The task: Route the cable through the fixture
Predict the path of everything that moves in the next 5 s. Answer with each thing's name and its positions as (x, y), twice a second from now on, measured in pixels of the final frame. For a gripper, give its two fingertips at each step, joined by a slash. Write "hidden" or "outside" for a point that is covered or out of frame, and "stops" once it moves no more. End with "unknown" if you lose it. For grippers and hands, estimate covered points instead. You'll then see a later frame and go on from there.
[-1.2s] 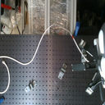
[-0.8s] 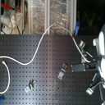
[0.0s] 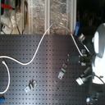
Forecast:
robot's right gripper: (88, 59)/(88, 58) (84, 56)/(84, 55) (81, 57)/(81, 56) (78, 58)/(78, 57) (79, 58)/(79, 57) (79, 57)/(79, 56) (79, 57)/(79, 56) (77, 58)/(77, 57) (77, 58)/(77, 57) (78, 59)/(78, 58) (79, 57)/(79, 56)

